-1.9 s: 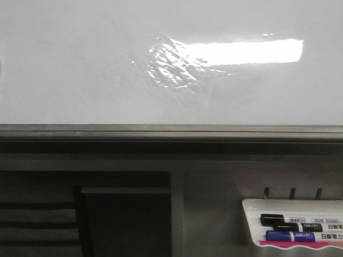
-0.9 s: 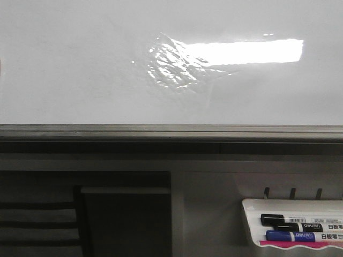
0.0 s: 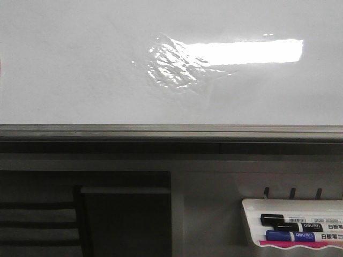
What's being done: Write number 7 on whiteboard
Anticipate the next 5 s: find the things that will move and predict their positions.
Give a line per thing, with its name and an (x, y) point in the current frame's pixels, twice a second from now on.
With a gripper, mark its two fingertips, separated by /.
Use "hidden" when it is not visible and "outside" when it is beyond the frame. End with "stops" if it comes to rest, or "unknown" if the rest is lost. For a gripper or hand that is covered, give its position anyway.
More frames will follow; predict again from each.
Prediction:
taped black whiteboard marker: hidden hidden hidden hidden hidden hidden hidden (58, 29) (141, 34) (130, 36) (124, 37)
left gripper: outside outside outside outside outside outside outside (46, 70)/(39, 57) (121, 93)/(116, 72) (108, 91)/(104, 70) (101, 90)/(98, 70)

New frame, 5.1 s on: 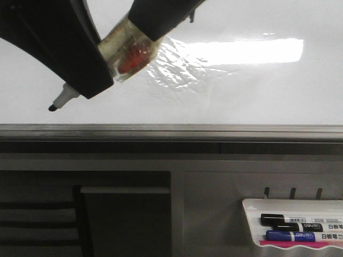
taped black whiteboard marker: (124, 37) (127, 37) (153, 32) (194, 23) (235, 14) (226, 30) (235, 34) (221, 68) (219, 22) (225, 21) (228, 25)
left gripper: (101, 90)/(98, 70) (101, 91)/(100, 68) outside outside outside outside outside outside outside (149, 73)/(145, 39) (198, 84)/(189, 55)
right gripper: (141, 29)/(150, 29) (144, 30)/(152, 30) (168, 25)/(177, 26) (206, 17)/(216, 20) (244, 9)/(255, 13) (230, 24)/(242, 28) (239, 29)/(251, 33) (224, 64)/(237, 65) (231, 21)/(241, 20) (244, 22)/(251, 20) (248, 28)/(255, 25)

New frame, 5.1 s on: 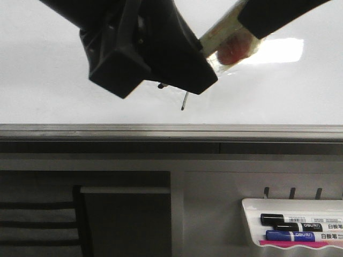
taped black whiteboard marker: (228, 26) (230, 29) (155, 16) (72, 2) hidden hidden hidden hidden hidden hidden hidden
left gripper: (208, 86)/(197, 58) (208, 84)/(200, 59) (145, 54)/(139, 37) (76, 22)/(70, 12) outside outside outside outside outside outside outside

